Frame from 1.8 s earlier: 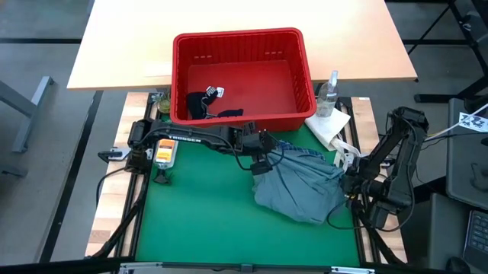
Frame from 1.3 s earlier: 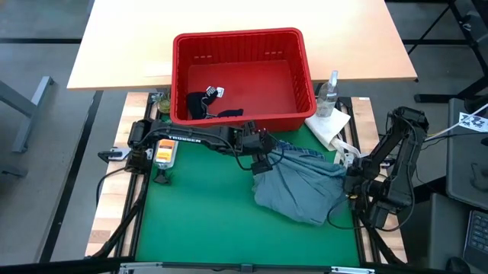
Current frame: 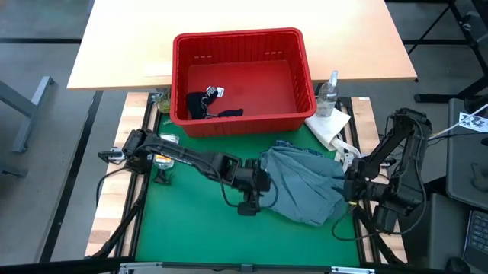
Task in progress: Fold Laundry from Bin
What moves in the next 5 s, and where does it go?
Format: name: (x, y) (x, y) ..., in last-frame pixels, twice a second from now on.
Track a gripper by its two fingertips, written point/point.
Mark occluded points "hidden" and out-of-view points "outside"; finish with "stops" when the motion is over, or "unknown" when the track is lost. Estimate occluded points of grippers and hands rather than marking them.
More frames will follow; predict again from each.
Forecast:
left gripper: (265, 181)/(262, 192) (265, 187)/(262, 195) (264, 193)/(262, 198) (268, 186)/(266, 191) (274, 165)/(272, 172) (274, 151)/(274, 158) (274, 147)/(274, 152) (274, 149)/(274, 153) stops
right gripper: (332, 177)/(332, 189) (329, 176)/(330, 187) (325, 175)/(327, 186) (322, 171)/(324, 179) (320, 166)/(322, 171) (319, 165)/(322, 170) (320, 167)/(322, 173) (317, 167)/(319, 173) (312, 166)/(314, 171) (309, 164)/(311, 169) (309, 161)/(310, 167)

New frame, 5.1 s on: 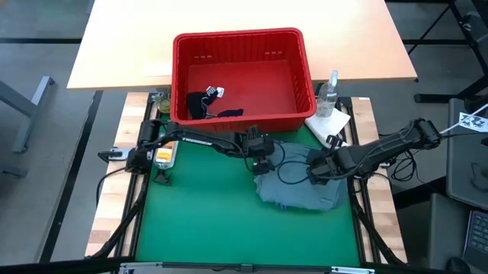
left gripper: (271, 150)/(271, 155) (271, 155)/(271, 160) (271, 167)/(269, 172) (270, 173)/(268, 177) (273, 164)/(272, 169) (277, 152)/(276, 158) (276, 148)/(276, 153) (274, 144)/(274, 149) (273, 147)/(273, 152) (272, 167)/(270, 172) (268, 184)/(266, 189)
right gripper: (309, 161)/(310, 166) (297, 161)/(299, 166) (288, 165)/(289, 170) (285, 166)/(287, 171) (299, 165)/(301, 171) (315, 165)/(318, 171) (319, 164)/(321, 169) (318, 162)/(320, 168) (313, 163)/(316, 168) (307, 165)/(309, 170) (308, 165)/(310, 170)

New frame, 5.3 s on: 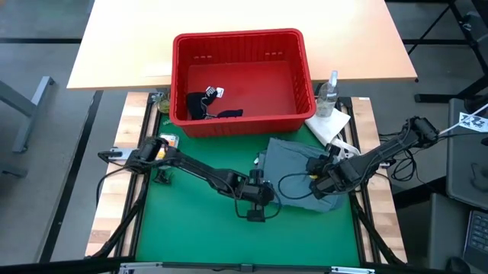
left gripper: (266, 194)/(264, 199) (252, 155)/(251, 162) (236, 126)/(236, 132) (227, 95)/(229, 104) (218, 89)/(223, 98) (209, 83)/(217, 92) (204, 85)/(215, 94) (203, 90)/(213, 98) (206, 94)/(212, 99) (207, 92)/(209, 95) (206, 86)/(208, 90)
right gripper: (308, 165)/(310, 170) (306, 162)/(308, 167) (306, 157)/(308, 162) (294, 147)/(295, 152) (283, 142)/(285, 147) (273, 137)/(274, 142) (269, 136)/(271, 142) (268, 137)/(270, 142) (269, 137)/(270, 142) (270, 127)/(271, 133) (271, 109)/(272, 117)

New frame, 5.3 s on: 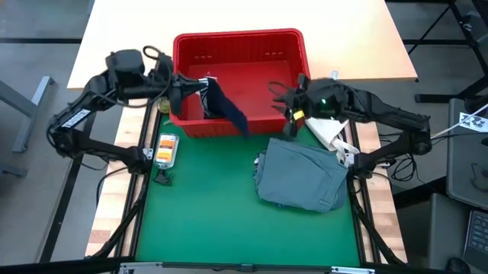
navy underwear with lettered waistband: (220, 105) (225, 115) (234, 152) (242, 212) (240, 224) (239, 224) (239, 224) (239, 223) (239, 205) (240, 196) (241, 197)
left gripper: (205, 82)/(207, 87) (223, 112)/(222, 116) (235, 152)/(233, 156) (240, 194)/(238, 198) (243, 199)/(241, 204) (242, 198)/(240, 202) (242, 197)/(239, 204) (242, 194)/(238, 207) (228, 185)/(226, 199) (198, 187)/(193, 204) (212, 203)/(203, 218)
right gripper: (272, 99)/(272, 107) (257, 97)/(257, 104) (247, 106)/(248, 114) (245, 147)/(247, 155) (246, 186)/(250, 196) (244, 194)/(248, 205) (242, 193)/(245, 202) (242, 195)/(243, 200) (244, 180)/(245, 185) (249, 174)/(250, 177) (249, 175)/(250, 178)

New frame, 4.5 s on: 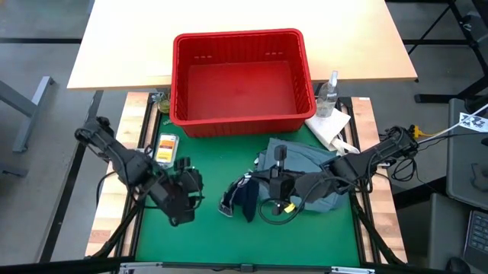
navy underwear with lettered waistband: (240, 196) (241, 197) (242, 197) (242, 197) (242, 197) (241, 196) (226, 190) (224, 179) (227, 164) (239, 171) (252, 177)
left gripper: (198, 187)/(193, 204) (212, 203)/(203, 218) (222, 209)/(211, 223) (229, 209)/(220, 220) (231, 210)/(227, 215) (224, 203)/(221, 207) (194, 194)/(191, 198) (175, 167)/(173, 172) (180, 149)/(178, 155) (198, 147)/(197, 152) (216, 144)/(215, 149)
right gripper: (249, 174)/(250, 177) (249, 175)/(250, 178) (249, 175)/(250, 179) (249, 175)/(250, 179) (249, 175)/(250, 179) (249, 173)/(250, 176) (256, 167)/(257, 170) (260, 160)/(261, 165) (260, 141)/(261, 145) (272, 154)/(273, 159) (284, 168)/(284, 173)

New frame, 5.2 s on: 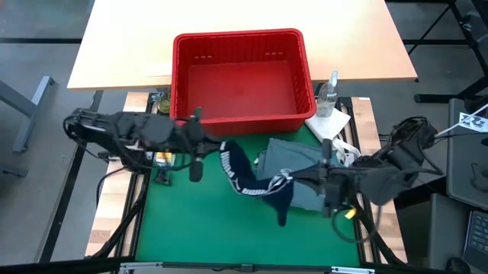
navy underwear with lettered waistband: (257, 180) (246, 199) (232, 202) (217, 202) (209, 203) (207, 203) (207, 204) (206, 209) (204, 219) stops
left gripper: (223, 143)/(223, 148) (229, 160)/(227, 165) (218, 173)/(213, 181) (203, 185)/(195, 198) (198, 209)/(188, 223) (204, 228)/(196, 239) (203, 232)/(199, 237) (195, 240)/(192, 244) (183, 247)/(180, 251) stops
right gripper: (289, 174)/(289, 178) (269, 222)/(270, 226) (247, 232)/(248, 236) (224, 233)/(226, 237) (213, 232)/(215, 236) (210, 231)/(212, 234) (209, 231)/(212, 235) (214, 233)/(217, 237) (228, 230)/(231, 236) (227, 217)/(232, 228) (220, 204)/(225, 215)

